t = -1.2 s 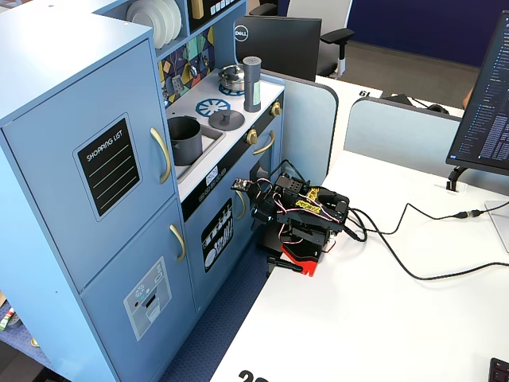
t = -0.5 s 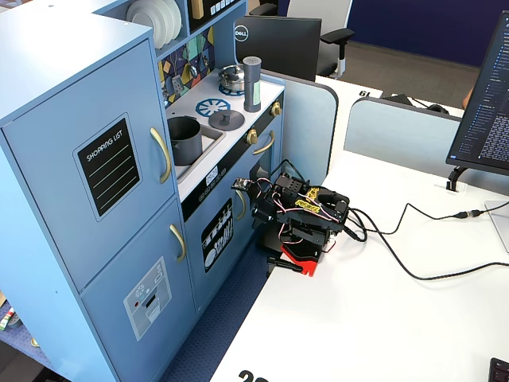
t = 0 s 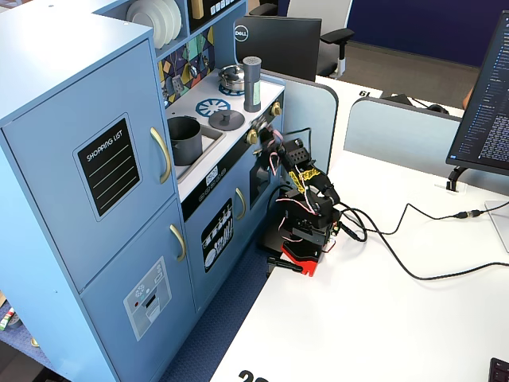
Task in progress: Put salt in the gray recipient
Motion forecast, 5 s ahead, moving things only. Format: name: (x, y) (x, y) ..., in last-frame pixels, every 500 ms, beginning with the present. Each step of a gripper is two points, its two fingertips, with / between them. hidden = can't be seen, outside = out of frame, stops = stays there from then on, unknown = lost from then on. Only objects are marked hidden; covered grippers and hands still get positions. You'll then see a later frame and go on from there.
gray salt shaker: (252, 84) (252, 84) (252, 84) (252, 84) (252, 84) (246, 77) (237, 64) (216, 80) (196, 95) (175, 111) (174, 111)
black robot gripper: (254, 170)/(259, 170) (251, 129)/(267, 126) (245, 100)/(269, 95) (237, 91)/(262, 87) (232, 85)/(257, 82) (228, 73)/(250, 75) (224, 56)/(241, 64) (204, 69)/(218, 81) (185, 82)/(195, 98) (165, 95)/(172, 115) (164, 95)/(171, 115)

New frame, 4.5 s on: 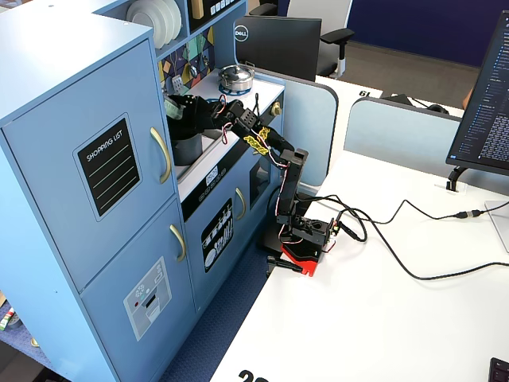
gray salt shaker: (175, 111) (174, 111) (173, 112) (177, 109) (204, 85) (247, 67) (255, 77) (253, 84) stops
black robot gripper: (165, 95)/(172, 115) (164, 95)/(171, 115) (163, 95)/(170, 116) (164, 91)/(171, 112) (189, 71)/(201, 88) (234, 60)/(251, 67) (242, 74)/(261, 74) (239, 81)/(258, 80) (236, 81)/(256, 80) (235, 86)/(258, 83) (240, 134)/(257, 132)

